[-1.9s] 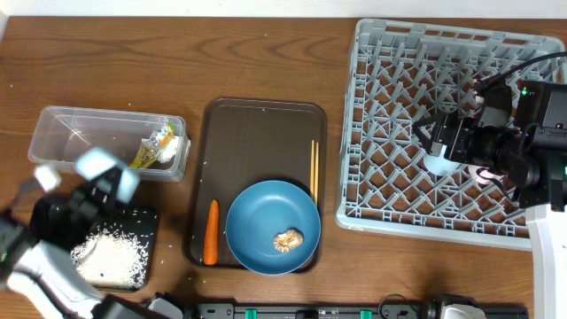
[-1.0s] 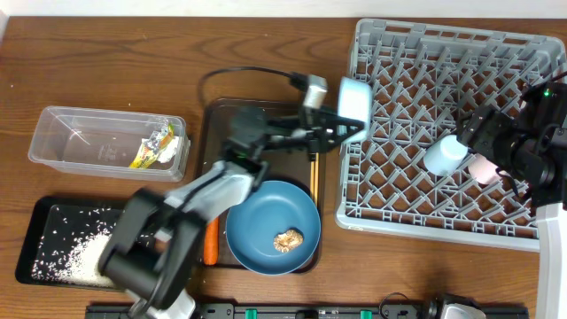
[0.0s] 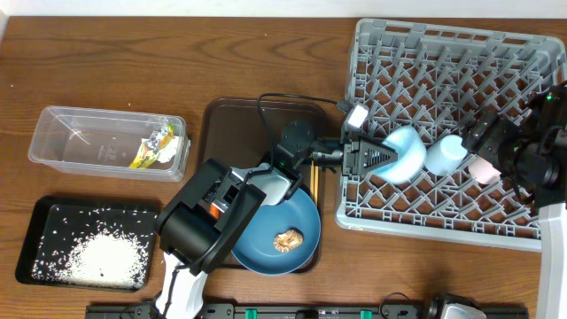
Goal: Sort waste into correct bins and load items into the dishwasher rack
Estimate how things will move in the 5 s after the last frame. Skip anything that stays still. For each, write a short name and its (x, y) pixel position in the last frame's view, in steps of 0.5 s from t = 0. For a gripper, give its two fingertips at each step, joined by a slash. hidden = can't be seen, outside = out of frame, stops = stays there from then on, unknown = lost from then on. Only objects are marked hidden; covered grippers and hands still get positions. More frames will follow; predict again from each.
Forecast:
small light blue bowl: (399, 155) (401, 159) (404, 163) (404, 164) (404, 164) (404, 163) (404, 163) (403, 163) (401, 164) stops
left gripper: (397, 154)/(397, 159) (392, 145)/(391, 150) (387, 136)/(386, 142) (351, 128)/(348, 138) (342, 144)/(336, 161) (350, 152)/(341, 172) (360, 156)/(348, 177) (370, 160)/(358, 183) (377, 163)/(365, 188) stops
right gripper: (464, 128)/(466, 148) (462, 129)/(464, 149) (460, 129)/(462, 150) (450, 134)/(454, 153) (434, 155)/(438, 163) (426, 163)/(429, 168) (422, 165)/(424, 169) (423, 163)/(426, 167) (422, 159)/(424, 164) (410, 158)/(411, 162) (402, 163)/(404, 167)

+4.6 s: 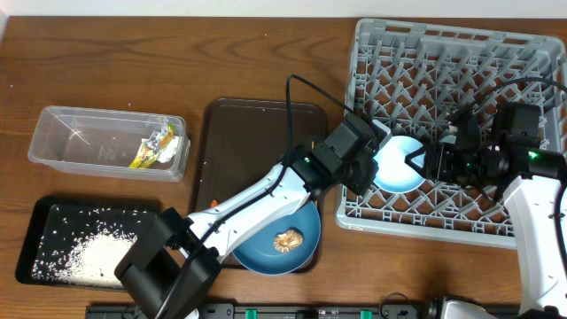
small light blue bowl: (400, 165) (399, 167) (399, 169) (396, 173) (396, 175) (400, 173) (396, 159) (392, 159) stops
left gripper: (377, 163)/(365, 188) (377, 163)/(365, 188) (377, 163)/(364, 188) (377, 163)/(364, 188) (371, 158)/(357, 181) (343, 137)/(331, 160) (323, 129)/(313, 152) (342, 143)/(330, 166) (360, 156)/(347, 180) (367, 153)/(357, 174) (370, 150)/(365, 169)
right gripper: (406, 158)/(408, 162) (401, 164)/(403, 168) (397, 170)/(399, 173) (398, 169)/(399, 173) (402, 167)/(403, 171) (408, 168)/(409, 172) (408, 162)/(409, 167) (404, 158)/(405, 163) (400, 154)/(401, 159) (400, 151)/(401, 156) (409, 147)/(411, 152)

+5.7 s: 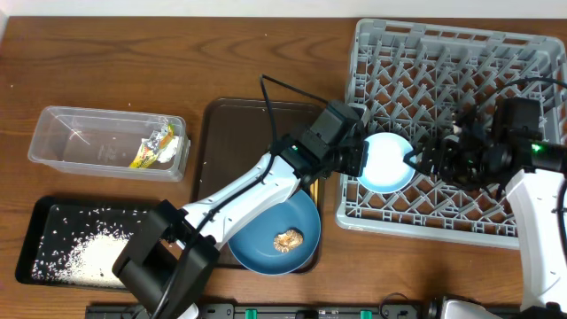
small light blue bowl: (385, 163) (380, 146) (384, 140) (386, 141) (402, 140) (410, 141) (400, 142) hidden hidden hidden (380, 159)
left gripper: (368, 146)/(362, 171) (361, 136)/(356, 153) (363, 129)/(357, 145) (373, 132)/(361, 151) (371, 136)/(361, 155) (352, 140)/(341, 162) (334, 147)/(324, 172) (319, 155)/(310, 182) stops
right gripper: (403, 158)/(405, 161) (386, 151)/(387, 155) (384, 141)/(384, 145) (385, 142)/(386, 146) (400, 141)/(401, 145) (406, 141)/(407, 146) (394, 142)/(396, 148) (388, 147)/(392, 154) (371, 150)/(377, 158) (367, 148)/(374, 157) (369, 141)/(378, 158)

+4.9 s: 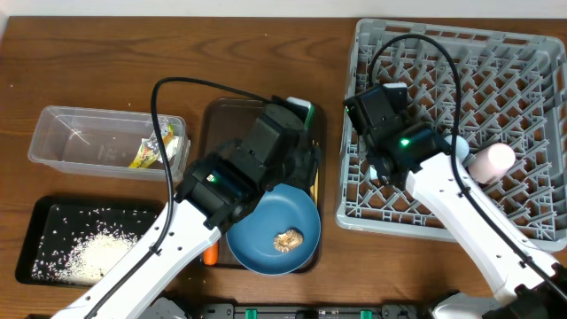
small light blue bowl: (383, 159) (374, 159) (368, 159) stops
dark blue plate: (273, 228) (273, 228) (273, 228) (273, 228) (273, 228) (276, 223) (280, 203) (264, 178) (255, 184) stops
brown mushroom: (288, 240) (288, 240) (288, 240) (288, 240) (288, 240) (291, 238) (293, 225) (283, 199) (270, 205) (272, 205) hidden
left gripper: (319, 155)/(310, 182) (295, 167)/(288, 190) (271, 181)/(265, 202) (252, 198)/(245, 216) (246, 211)/(236, 218) (248, 207)/(238, 214) (248, 198)/(237, 203) (226, 189)/(215, 193) (219, 187)/(209, 189) (230, 187)/(217, 192) (279, 207)/(267, 225)
right gripper: (369, 145)/(377, 158) (376, 135)/(383, 156) (386, 130)/(388, 153) (382, 131)/(384, 154) (375, 133)/(378, 155) (375, 132)/(377, 154) (374, 132)/(377, 154) (373, 131)/(376, 152) stops

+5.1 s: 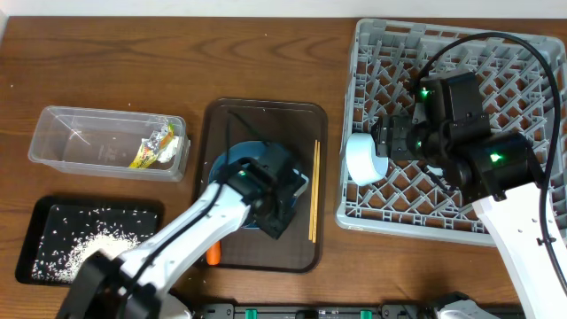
dark blue plate: (253, 185) (249, 185) (240, 182) (233, 181) (229, 184) (229, 185) (223, 175) (170, 174) (103, 205) (93, 200) (103, 182)
brown mushroom: hidden hidden hidden hidden (205, 183) (209, 183) (211, 183) hidden (117, 240) hidden hidden
left gripper: (289, 211)/(276, 232) (288, 207)/(276, 227) (282, 193)/(272, 215) (271, 186)/(264, 208) (278, 186)/(270, 203) (276, 189)/(267, 201) (266, 184)/(257, 194) (213, 186)/(206, 196) (144, 200)/(138, 211) (118, 184)/(118, 192) (122, 170)/(124, 176)

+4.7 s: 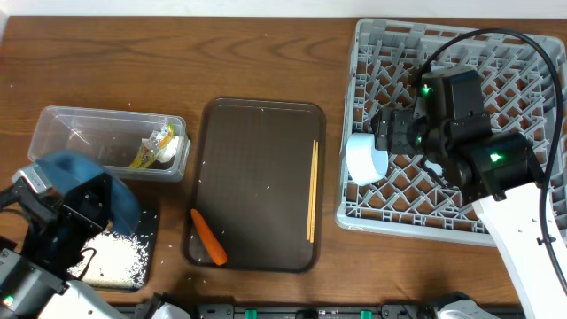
dark blue plate: (87, 192) (113, 175) (166, 165) (229, 168) (245, 165) (256, 153) (264, 143) (268, 137) (271, 130) (297, 120) (355, 107)
left gripper: (107, 175)/(110, 182) (132, 167)/(134, 173) (184, 169)/(185, 176) (255, 188)/(251, 196) (280, 195)/(273, 203) (290, 186)/(283, 193) (296, 179)/(289, 186) (298, 173)/(290, 180) (299, 168)/(290, 175) (293, 163)/(281, 170) (276, 159)/(258, 165)
right gripper: (371, 121)/(375, 144) (371, 118)/(374, 142) (370, 116)/(374, 140) (358, 120)/(369, 145) (331, 127)/(347, 150) (305, 126)/(312, 139) (290, 126)/(293, 132) (294, 125)/(296, 131) (298, 125)/(300, 130) (326, 121)/(328, 127) (391, 112)/(392, 120)

